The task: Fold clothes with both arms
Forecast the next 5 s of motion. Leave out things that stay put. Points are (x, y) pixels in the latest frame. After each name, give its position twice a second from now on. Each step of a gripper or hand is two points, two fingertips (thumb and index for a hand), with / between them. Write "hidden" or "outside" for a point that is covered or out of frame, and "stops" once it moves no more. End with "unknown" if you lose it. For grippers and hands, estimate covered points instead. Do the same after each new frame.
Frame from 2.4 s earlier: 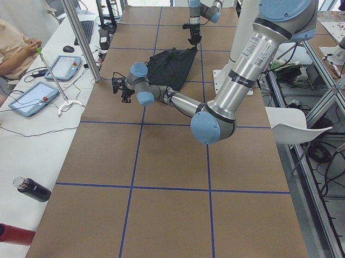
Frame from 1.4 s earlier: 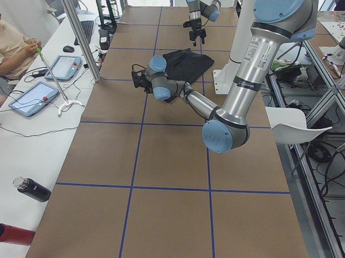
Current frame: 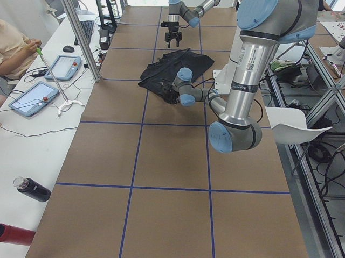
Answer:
black shirt: (175, 72) (174, 72) (173, 72) (169, 73) (161, 76) (153, 78) stops
human hand on the left: (39, 43)/(41, 46) (38, 43)/(41, 47) (38, 44)/(40, 47) (31, 38)/(32, 40) (17, 25)/(16, 25) (2, 13)/(0, 10) (2, 13)/(0, 10) outside outside outside outside
robot's left gripper: (171, 103)/(169, 97) (170, 100)/(169, 98) (166, 97)/(166, 97) (147, 94)/(147, 94) (124, 87)/(124, 87) (114, 84)/(114, 83) (112, 87)/(112, 80) (121, 95)/(122, 83) (127, 98)/(128, 85) stops
robot's right gripper: (170, 48)/(178, 47) (169, 48)/(177, 47) (168, 47)/(176, 46) (167, 46)/(175, 45) (165, 44)/(173, 43) (162, 41)/(171, 41) (160, 44)/(169, 44) (167, 57)/(174, 55) (182, 68)/(183, 61) (187, 72)/(184, 65) (186, 75)/(184, 69)

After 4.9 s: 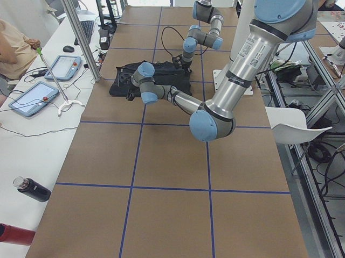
black shirt: (151, 80) (151, 80) (151, 80) (154, 79) (156, 78) stops
robot's right gripper: (186, 75)/(183, 69) (187, 74)/(184, 68) (187, 73)/(185, 69) (188, 68)/(187, 68) (193, 65)/(193, 64) (188, 68)/(189, 64) (184, 66)/(189, 61) stops

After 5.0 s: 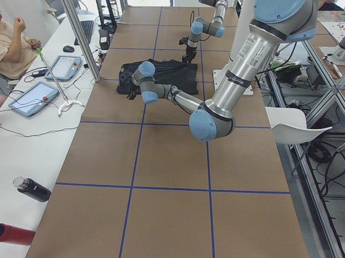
human hand on the left: (18, 19)/(20, 17) (18, 20)/(21, 18) (18, 20)/(19, 18) (18, 21)/(19, 19) (18, 21)/(19, 19) (18, 22)/(19, 19) (19, 22)/(19, 20) (20, 23)/(21, 21) (21, 25)/(24, 22) stops
human hand on the right: (37, 42)/(39, 46) (37, 42)/(39, 46) (37, 42)/(39, 46) (37, 42)/(39, 46) (37, 42)/(39, 46) (36, 42)/(39, 46) (36, 41)/(39, 46) (33, 37)/(35, 39) (30, 33)/(30, 30) (27, 28)/(25, 23) (27, 28)/(25, 23)
robot's left gripper: (128, 97)/(128, 84) (128, 97)/(128, 84) (132, 94)/(131, 80) (158, 87)/(155, 73) (178, 87)/(173, 75) (191, 92)/(186, 80) (197, 95)/(192, 84) (195, 93)/(192, 87) (195, 93)/(192, 87) (195, 92)/(193, 87) (195, 89)/(195, 89)

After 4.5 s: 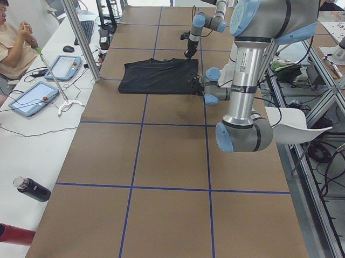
black shirt: (160, 77) (162, 77) (164, 77) (164, 77) (157, 77) (149, 77) stops
robot's left gripper: (195, 92)/(193, 87) (195, 89)/(195, 89) (199, 87)/(199, 87) (202, 80)/(202, 80) (180, 71)/(180, 71) (157, 75)/(157, 75) (143, 82)/(143, 82) (130, 90)/(129, 88) (124, 93)/(121, 80) (125, 93)/(123, 79) (126, 96)/(125, 82)
robot's right gripper: (188, 62)/(189, 61) (188, 62)/(189, 61) (189, 60)/(189, 60) (190, 55)/(191, 55) (173, 49)/(174, 49) (154, 48)/(154, 48) (140, 55)/(140, 55) (129, 59)/(134, 59) (126, 54)/(135, 53) (138, 61)/(145, 59) (150, 73)/(151, 72)

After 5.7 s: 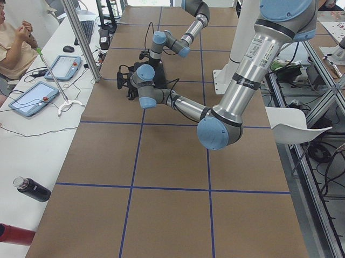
human hand on the left: (23, 28)/(26, 27) (22, 25)/(24, 19) (22, 23)/(23, 15) (22, 25)/(24, 18) (22, 26)/(25, 21) (22, 27)/(25, 24) (21, 27)/(24, 24) (22, 27)/(25, 25) (22, 27)/(26, 25) (18, 24)/(21, 23) (10, 19)/(14, 19)
human hand on the right: (27, 26)/(23, 21) (26, 24)/(24, 15) (26, 22)/(24, 12) (26, 24)/(24, 15) (26, 25)/(25, 19) (26, 27)/(25, 22) (26, 29)/(24, 24) (27, 29)/(25, 25) (27, 30)/(25, 25) (26, 30)/(23, 25) (25, 30)/(21, 26)
robot's left gripper: (128, 96)/(128, 82) (128, 96)/(128, 82) (129, 95)/(129, 81) (133, 95)/(133, 80) (133, 95)/(133, 80) (132, 98)/(132, 83) (130, 100)/(131, 86) (131, 101)/(131, 86) stops
robot's right gripper: (150, 80)/(150, 80) (147, 81)/(147, 81) (136, 81)/(136, 81) (121, 74)/(121, 74) (126, 75)/(126, 75) (144, 81)/(144, 81) (140, 85)/(140, 85) (126, 81)/(126, 81) (122, 76)/(122, 76) (131, 70)/(131, 70) (137, 71)/(137, 71)

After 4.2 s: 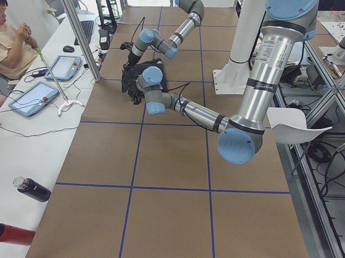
human hand on the left: (22, 27)/(26, 25) (15, 23)/(19, 22) (13, 22)/(17, 22) (23, 30)/(27, 31) (32, 36)/(36, 39) (36, 40)/(40, 43) (37, 41)/(41, 44) (38, 42)/(42, 46) outside outside outside
human hand on the right: (27, 30)/(25, 25) (26, 30)/(23, 26) (26, 33)/(24, 30) (31, 40)/(33, 43) (35, 43)/(38, 47) (37, 43)/(40, 46) (37, 42)/(41, 45) (37, 40)/(41, 43) (37, 41)/(41, 44) stops
robot's left gripper: (133, 100)/(133, 85) (133, 100)/(134, 85) (134, 100)/(134, 85) (134, 100)/(134, 85) (134, 100)/(134, 85) (132, 106)/(134, 92) (132, 123)/(136, 109) (134, 145)/(141, 130) (144, 165)/(151, 148) (148, 163)/(154, 146) (145, 158)/(150, 141)
robot's right gripper: (125, 74)/(125, 74) (134, 70)/(134, 70) (136, 72)/(136, 72) (127, 75)/(127, 75) (123, 66)/(123, 66) (133, 46)/(133, 46) (142, 23)/(142, 23) (155, 13)/(154, 10) (164, 0)/outside outside (170, 0)/outside

